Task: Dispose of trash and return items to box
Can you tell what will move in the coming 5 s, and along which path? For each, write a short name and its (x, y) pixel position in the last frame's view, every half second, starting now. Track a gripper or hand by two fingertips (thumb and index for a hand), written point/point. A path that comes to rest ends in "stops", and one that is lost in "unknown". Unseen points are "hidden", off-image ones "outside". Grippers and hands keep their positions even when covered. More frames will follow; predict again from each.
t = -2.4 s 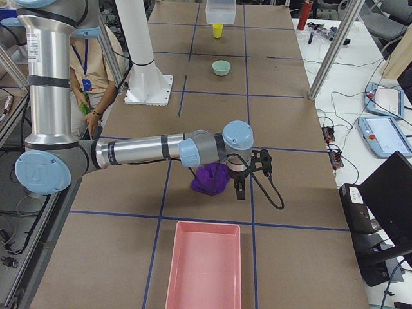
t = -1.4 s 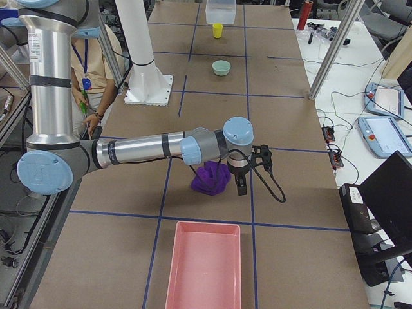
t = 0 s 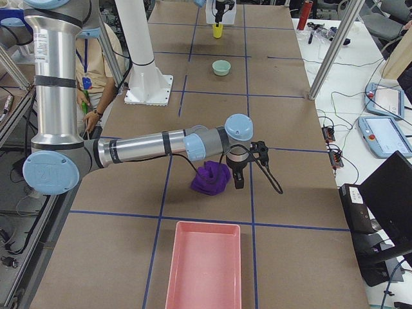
yellow cup: (218, 30) (222, 25) (227, 20) (229, 17) hidden hidden hidden (222, 9) stops
human hand on the right: (84, 118)/(86, 131) (84, 114)/(86, 126) (84, 110)/(87, 121) (84, 108)/(88, 118) (85, 109)/(89, 118) (86, 109)/(89, 117) (85, 109)/(88, 117) (85, 108)/(88, 117) (86, 107)/(89, 116) stops
robot's left gripper: (220, 24)/(217, 29) (218, 30)/(215, 33) (221, 28)/(221, 29) (234, 7)/(234, 7) outside outside (223, 5)/(223, 5) (221, 13)/(221, 13) (226, 11)/(225, 13) (235, 4)/(232, 9) (234, 18)/(233, 22)
robot's right gripper: (234, 166)/(238, 186) (235, 165)/(238, 185) (235, 165)/(238, 185) (236, 163)/(239, 183) (236, 162)/(239, 182) (234, 157)/(236, 177) (229, 150)/(231, 169) (227, 151)/(228, 169) (220, 161)/(221, 178) (217, 166)/(217, 183) (215, 169)/(214, 184)

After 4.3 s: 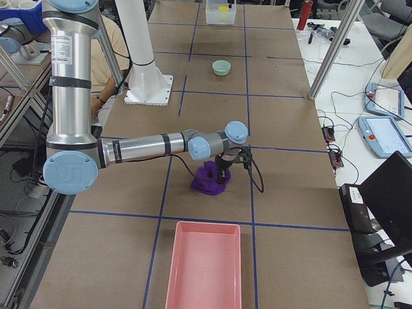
purple cloth: (210, 178) (210, 178) (218, 175) (227, 172) (236, 169) (229, 192) (217, 224) (204, 257) (199, 273) (200, 274) (201, 276)
light green bowl: (221, 68) (221, 68) (221, 68) (221, 68) (221, 68) (221, 68) (228, 49) (236, 27) hidden hidden hidden
human hand on the right: (86, 107)/(89, 115) (89, 106)/(92, 114) (86, 103)/(89, 114) (83, 101)/(85, 114) (80, 98)/(82, 113) stops
robot's left gripper: (232, 7)/(229, 10) (236, 10)/(234, 14) (229, 31)/(229, 34) (221, 53)/(223, 57) (218, 64)/(220, 69) (219, 68)/(219, 69) (227, 54)/(227, 54) (239, 28)/(239, 28) (239, 9)/(239, 9) outside outside
robot's right gripper: (218, 165)/(218, 182) (216, 167)/(216, 184) (214, 172)/(214, 181) (224, 160)/(224, 161) (237, 157)/(237, 158) (230, 178)/(230, 179) (206, 213)/(206, 214) (199, 254)/(199, 256) (202, 257)/(202, 271) (222, 211)/(223, 236) (229, 172)/(229, 194)

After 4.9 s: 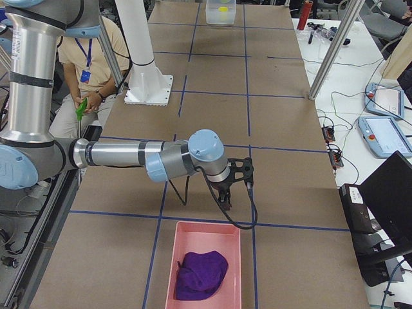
human hand on the left: (82, 103)/(79, 109) (81, 101)/(79, 107) (81, 100)/(79, 105) (80, 98)/(78, 104) (79, 96)/(77, 103) (78, 95)/(76, 102) (77, 95)/(76, 102) (78, 96)/(76, 102) (79, 95)/(77, 102) (79, 93)/(78, 99) (79, 93)/(78, 98)
human hand on the right: (82, 97)/(84, 111) (81, 96)/(84, 111) (80, 96)/(84, 110) (78, 93)/(82, 109) (76, 90)/(81, 107) (74, 89)/(80, 105) (74, 88)/(80, 103) (75, 89)/(81, 103) stops
robot's left gripper: outside (220, 1)/(220, 1) (218, 2)/(218, 3) outside/(221, 2) outside outside outside/(229, 1) outside/(227, 0) outside stops
robot's right gripper: (229, 182)/(229, 205) (228, 156)/(227, 177) (226, 154)/(225, 176) (226, 154)/(225, 175) (226, 150)/(225, 171) (225, 153)/(224, 173) (223, 154)/(221, 174) (216, 161)/(217, 181) (209, 171)/(211, 192) stops

